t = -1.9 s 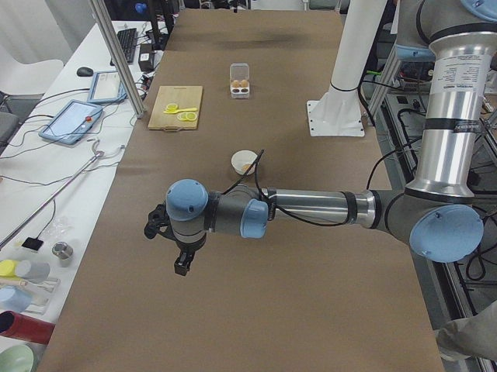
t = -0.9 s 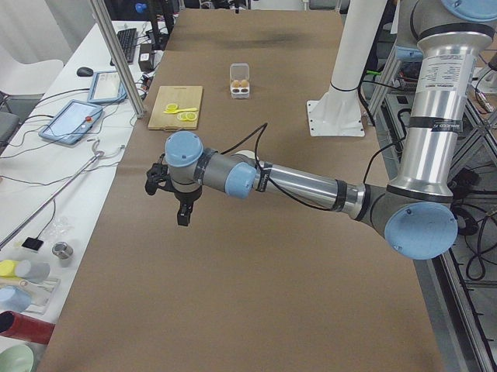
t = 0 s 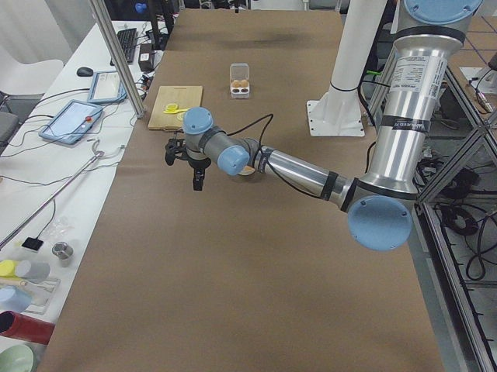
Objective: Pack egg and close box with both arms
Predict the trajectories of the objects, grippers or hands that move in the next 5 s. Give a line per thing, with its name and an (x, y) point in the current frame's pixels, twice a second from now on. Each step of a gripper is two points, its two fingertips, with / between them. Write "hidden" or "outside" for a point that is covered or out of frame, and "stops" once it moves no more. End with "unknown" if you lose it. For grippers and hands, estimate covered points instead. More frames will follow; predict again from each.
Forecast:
robot's left gripper: (200, 188)/(203, 168) (208, 175)/(210, 156) (217, 167)/(217, 149) (226, 161)/(224, 144) (232, 167)/(230, 149) (242, 168)/(238, 151) (244, 165)/(241, 149) (245, 164)/(242, 149) (246, 166)/(242, 152) (247, 169)/(243, 155) (248, 169)/(244, 156)

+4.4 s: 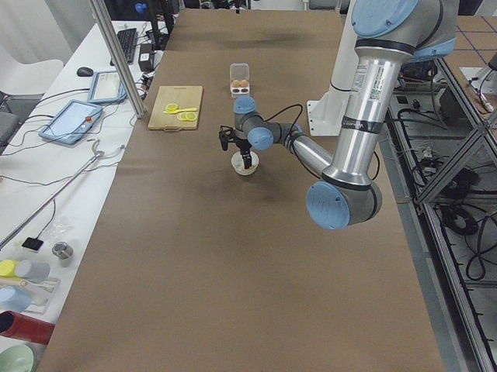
brown egg: (247, 167) (246, 167) (246, 167) (245, 167) (245, 165) (244, 163) (244, 163) (244, 159) (245, 155) (242, 144) (240, 133)
robot's left gripper: (247, 169)/(243, 155) (248, 169)/(244, 156) (249, 170)/(245, 157) (250, 171)/(246, 158) (249, 170)/(246, 159) (248, 169)/(246, 160) (248, 168)/(246, 161) (247, 168)/(246, 160) (248, 161)/(247, 154) (247, 153)/(246, 145) (244, 138)/(243, 131)

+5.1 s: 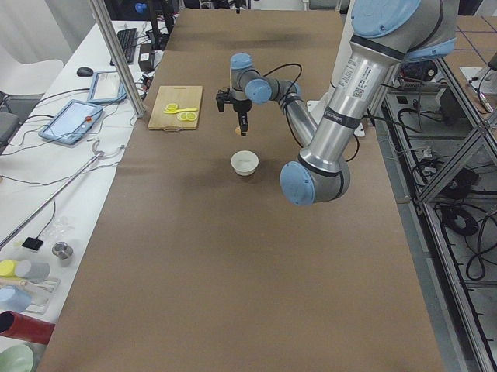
brown egg: (239, 130) (235, 122) (231, 114) (227, 105) (228, 97) (232, 89) (235, 81) (237, 83) (239, 85) stops
robot's left gripper: (244, 136)/(242, 129) (240, 128)/(238, 122) (235, 120)/(234, 113) (230, 111)/(230, 104) (231, 103)/(231, 95) (234, 93)/(234, 85) (237, 86)/(238, 78) (239, 84)/(240, 76) (241, 86)/(242, 79) stops

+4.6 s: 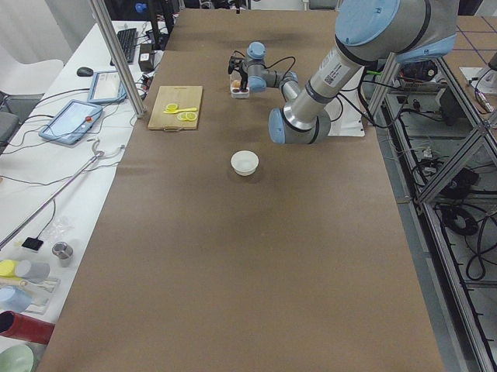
robot's left gripper: (241, 90)/(243, 82) (242, 88)/(243, 81) (242, 88)/(244, 80) (242, 88)/(244, 81) (241, 89)/(243, 82) (241, 90)/(243, 81) (239, 89)/(243, 77) (234, 90)/(238, 76) (227, 97)/(232, 83) (217, 110)/(223, 95) (212, 131)/(220, 115)

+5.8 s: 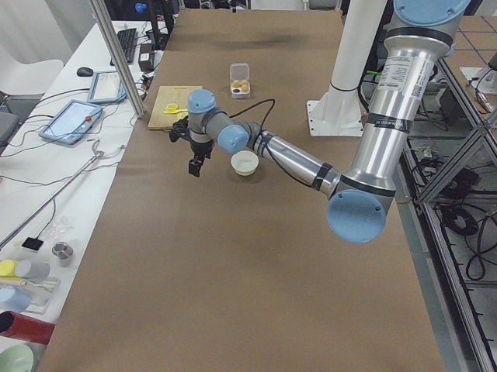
robot's left gripper: (197, 177)/(207, 160) (191, 200)/(204, 183) (201, 234)/(214, 214) (206, 251)/(219, 230) (207, 252)/(219, 230) (212, 253)/(223, 230) (210, 244)/(221, 219) (209, 240)/(219, 216) (209, 234)/(219, 210) stops
robot's right gripper: (235, 11)/(237, 4) (235, 11)/(237, 5) (236, 12)/(237, 6) (236, 15)/(237, 9) (236, 21)/(236, 18) (237, 26)/(237, 24) (239, 30)/(238, 29) (237, 35)/(236, 35) (229, 43)/(228, 43) (226, 50)/(225, 49) (229, 59)/(229, 59)

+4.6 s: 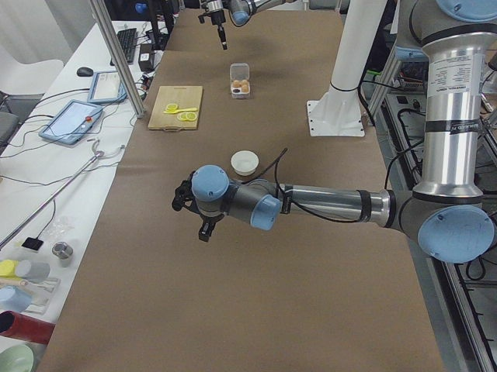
robot's right gripper: (226, 51)/(226, 50) (229, 60)/(229, 59) (234, 66)/(234, 66) (236, 69)/(236, 69) (237, 69)/(236, 69) (234, 72)/(234, 72) (233, 73)/(233, 73) (227, 67)/(227, 67) (224, 57)/(224, 56) (223, 43)/(223, 41) (226, 30)/(226, 27)

